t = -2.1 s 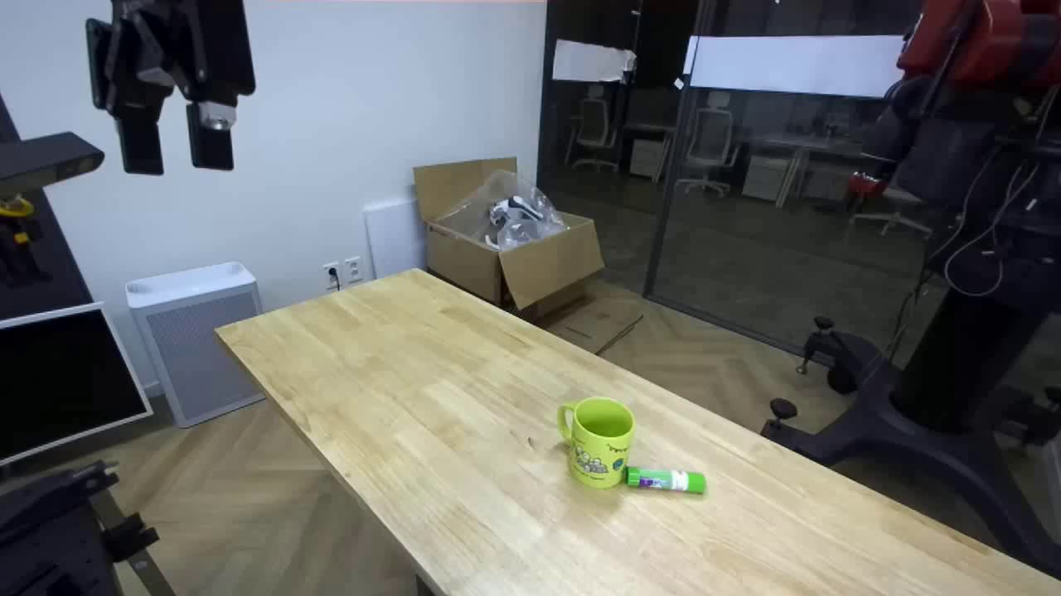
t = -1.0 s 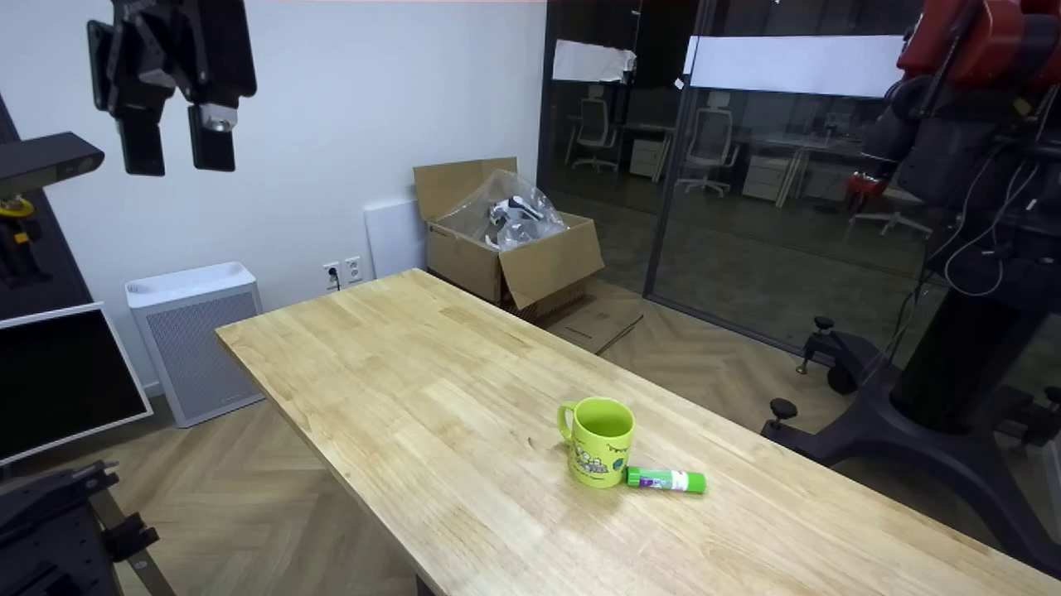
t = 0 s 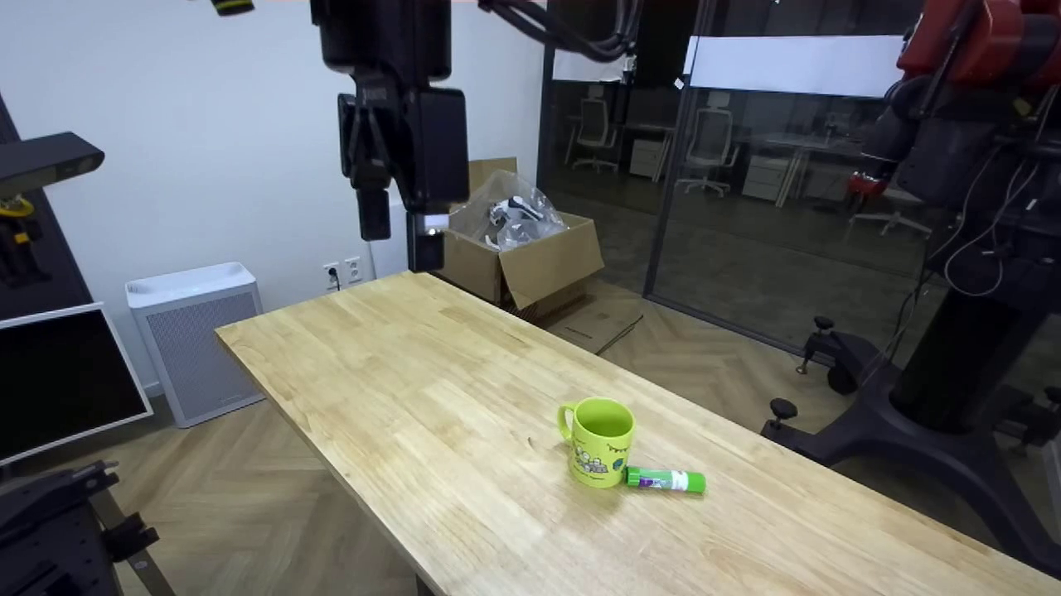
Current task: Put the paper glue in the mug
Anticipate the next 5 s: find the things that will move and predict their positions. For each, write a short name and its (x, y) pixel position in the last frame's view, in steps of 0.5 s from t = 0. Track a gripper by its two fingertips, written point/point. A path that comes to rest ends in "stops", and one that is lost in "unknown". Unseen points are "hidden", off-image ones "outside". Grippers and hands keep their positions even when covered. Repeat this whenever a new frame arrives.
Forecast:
gripper: (429, 266)/(382, 239) (528, 264)/(490, 222) (669, 339)/(640, 285) (689, 366)/(665, 312) (678, 410)/(661, 351) (703, 455)/(686, 395) (695, 473)/(677, 416) (696, 494)/(674, 440) (691, 510)/(665, 458) (696, 511)/(671, 460) (691, 501)/(675, 466)

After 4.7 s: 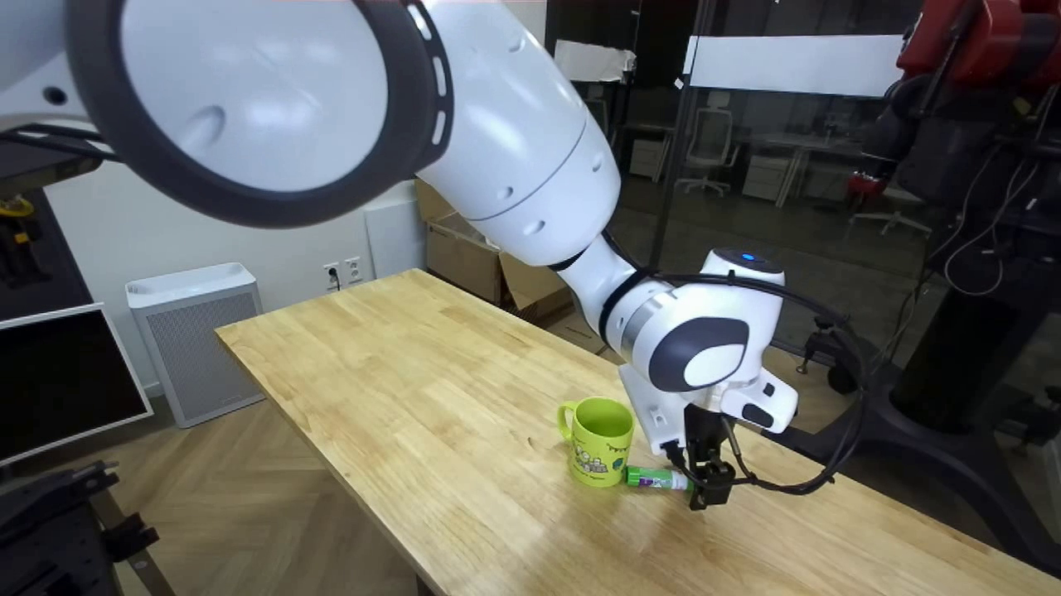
green and white glue stick: (665, 480) (666, 479) (688, 457) (725, 394) (683, 348) (680, 356) (661, 359) (637, 360) (613, 361) (632, 390) (647, 411)
gripper: (698, 507)/(675, 459) (689, 496)/(680, 473) (711, 471)/(704, 455) (760, 398)/(750, 384) (712, 348)/(704, 337) (711, 357)/(702, 347) (675, 332)/(666, 325) (658, 336)/(652, 328) (637, 356)/(633, 345) (656, 384)/(652, 370) (669, 406)/(664, 391)

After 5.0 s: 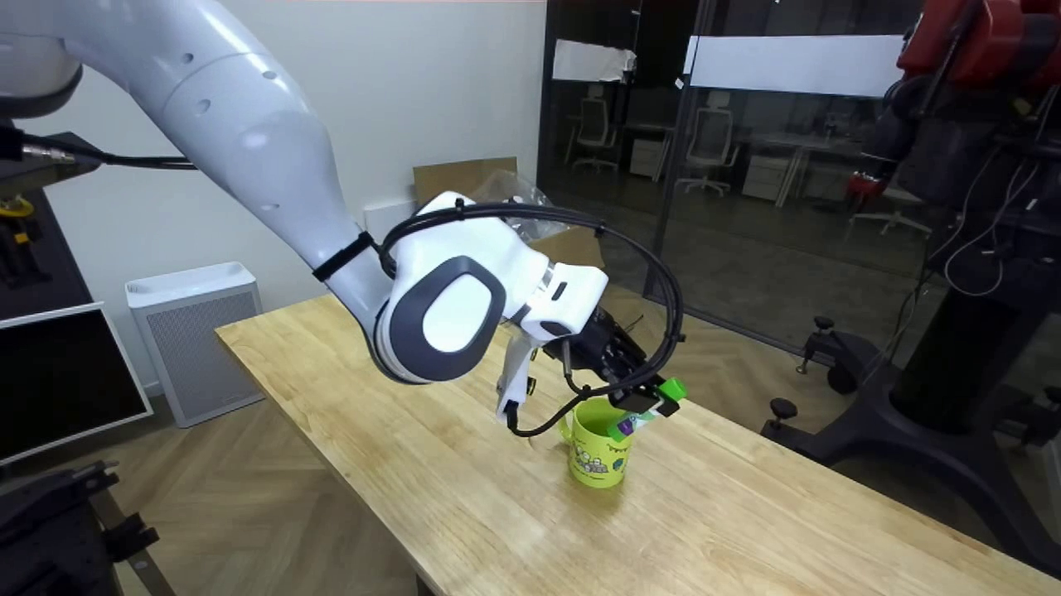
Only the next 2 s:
green and white glue stick: (647, 411) (649, 387) (637, 377) (635, 376) (629, 387)
gripper: (669, 406)/(664, 391) (676, 380)/(669, 367) (658, 371)/(652, 359) (656, 370)/(650, 358) (652, 379)/(646, 366)

